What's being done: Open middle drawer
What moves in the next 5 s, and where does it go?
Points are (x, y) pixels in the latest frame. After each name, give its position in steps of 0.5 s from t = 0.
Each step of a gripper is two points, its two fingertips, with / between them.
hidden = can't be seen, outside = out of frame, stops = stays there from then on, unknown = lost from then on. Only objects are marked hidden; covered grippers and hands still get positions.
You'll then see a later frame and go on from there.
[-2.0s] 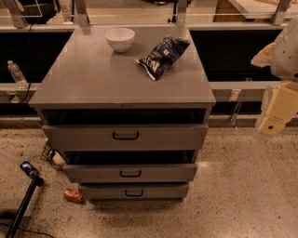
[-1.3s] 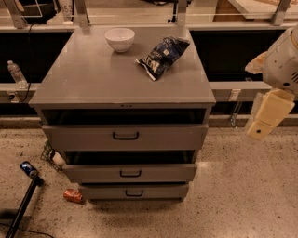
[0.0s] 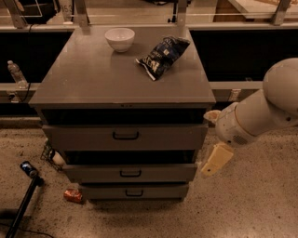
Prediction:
robot gripper: (204, 116)/(202, 175) (193, 129)/(189, 184) (188, 135)/(183, 188) (185, 141)/(178, 192) (177, 152)/(168, 199) (175, 154)/(166, 202) (171, 159)/(162, 204) (168, 158)/(159, 201) (167, 157)/(159, 198) (167, 155)/(159, 195) (165, 153)/(159, 193)

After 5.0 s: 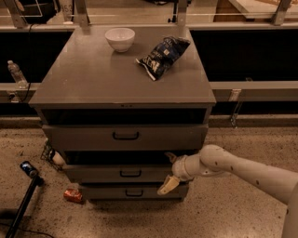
gray drawer with black handle: (130, 167) (130, 168) (130, 168) (130, 170) (130, 172) (130, 174) (129, 179) stops
robot gripper: (165, 153)/(159, 193) (161, 160)/(157, 184) (160, 162)/(158, 174) (160, 165)/(158, 176) (159, 169)/(158, 179) (161, 173)/(159, 189) (165, 180)/(162, 215) (167, 178)/(163, 213) (167, 180)/(163, 196) (165, 183)/(165, 186) (162, 179)/(162, 181)

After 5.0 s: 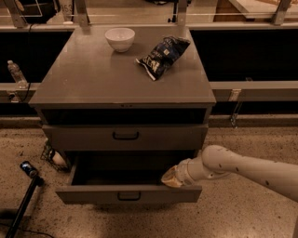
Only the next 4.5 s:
gray drawer with black handle: (129, 179) (129, 179) (129, 179) (129, 179) (129, 180) (129, 184) (129, 190) (129, 192) stops
robot gripper: (162, 179)/(162, 181) (161, 176)/(161, 179) (159, 176)/(160, 178) (155, 177)/(155, 179) (152, 180)/(152, 183) (151, 186)/(151, 189) (153, 197)/(153, 200) (154, 201)/(155, 205) (157, 199)/(157, 202) (160, 193)/(160, 196)

